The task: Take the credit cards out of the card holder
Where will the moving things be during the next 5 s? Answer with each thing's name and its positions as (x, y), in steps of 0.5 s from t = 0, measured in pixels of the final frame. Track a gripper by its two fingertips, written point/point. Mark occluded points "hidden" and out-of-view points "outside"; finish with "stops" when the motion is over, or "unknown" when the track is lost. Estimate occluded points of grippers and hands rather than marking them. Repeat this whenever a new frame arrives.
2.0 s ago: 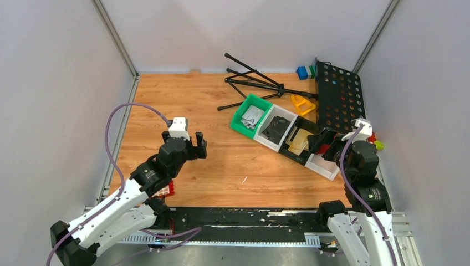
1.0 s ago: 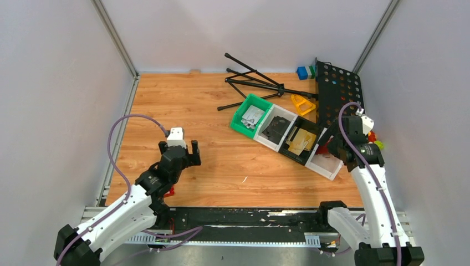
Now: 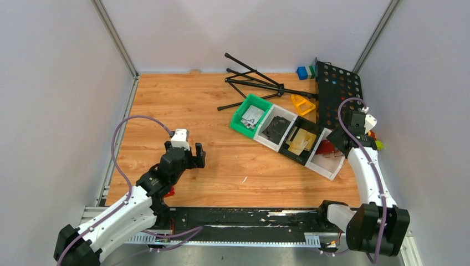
red card holder: (326, 148) (326, 148) (326, 144) (318, 128) (282, 144) (264, 149) (262, 145) (260, 146) (252, 152) (243, 159) (243, 158)
robot's left gripper: (185, 151)/(204, 152) (186, 150)/(205, 151) (191, 150)/(209, 153) (205, 152)/(220, 158) (222, 146)/(236, 158) (242, 143)/(255, 159) (252, 147)/(263, 163) (257, 154)/(257, 154) (241, 158)/(241, 158) (242, 161)/(242, 161) (244, 161)/(244, 161)
robot's right gripper: (332, 138)/(340, 145) (333, 139)/(337, 143) (332, 138)/(333, 139) (325, 119)/(326, 120) (284, 137)/(285, 138) (271, 141)/(272, 141) (265, 141)/(265, 141) (262, 140)/(263, 142) (264, 137)/(277, 144) (252, 155)/(264, 154) (249, 158)/(258, 157)

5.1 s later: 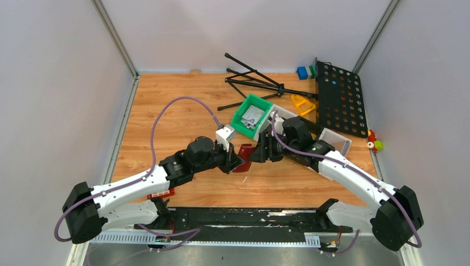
red card holder: (243, 158) (240, 153) (239, 153) (241, 154) (243, 155) (243, 164) (247, 169) (249, 166) (247, 166) (243, 162) (236, 168)
robot's left gripper: (244, 161)/(244, 161) (237, 155)/(237, 155) (236, 155)/(236, 155) (239, 156)/(239, 156) (241, 157)/(241, 157) (227, 164)/(238, 167) (226, 168)/(238, 173) (235, 167)/(247, 177) (241, 165)/(246, 169) (233, 159)/(233, 159) (219, 170)/(219, 170)
robot's right gripper: (249, 158)/(259, 157) (259, 158)/(269, 158) (257, 158)/(266, 155) (252, 159)/(261, 156) (254, 157)/(255, 156) (254, 168)/(254, 168) (254, 174)/(255, 174) (254, 171)/(255, 171) (255, 171)/(255, 171) (257, 170)/(258, 170) (258, 170)/(259, 170)

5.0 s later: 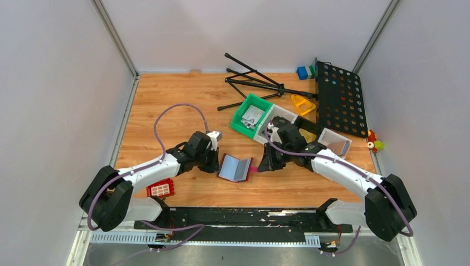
red card holder: (236, 168) (241, 170) (244, 170) (244, 170) (244, 169) (244, 162) (242, 150) (242, 150) (242, 152) stops
robot's left gripper: (219, 169)/(219, 169) (217, 173)/(224, 174) (228, 172)/(235, 173) (231, 168)/(240, 169) (234, 173)/(240, 173) (238, 168)/(238, 168) (234, 154)/(234, 154) stops
robot's right gripper: (258, 169)/(259, 169) (257, 169)/(257, 169) (255, 169)/(256, 169) (255, 169)/(256, 169) (255, 168)/(255, 168) (257, 163)/(265, 162) (258, 163)/(273, 163) (258, 153)/(264, 154) (260, 152)/(262, 152) (262, 155)/(263, 155) (261, 156)/(261, 156)

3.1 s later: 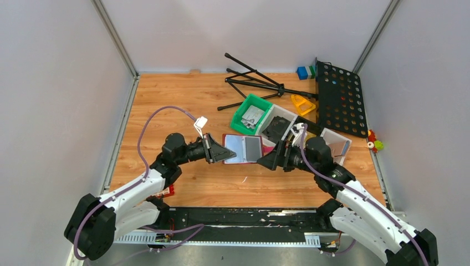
red card holder: (242, 149) (242, 151) (242, 153) (242, 155) (242, 157) (242, 159) (242, 160) (242, 162) (242, 164) stops
robot's left gripper: (235, 153)/(235, 153) (236, 151)/(236, 151) (236, 153)/(236, 153) (236, 153)/(236, 153) (237, 154)/(237, 154) (241, 156)/(241, 156) (240, 158)/(240, 158) (238, 160)/(238, 160) (236, 165)/(236, 165) (235, 171)/(235, 171) (235, 178)/(235, 178)
robot's right gripper: (257, 161)/(270, 161) (258, 152)/(262, 153) (261, 153)/(263, 154) (261, 156)/(262, 155) (260, 156)/(260, 156) (259, 157)/(260, 157) (258, 158)/(262, 158) (256, 160)/(261, 160) (251, 165)/(257, 166) (248, 169)/(252, 169) (242, 175)/(248, 175)

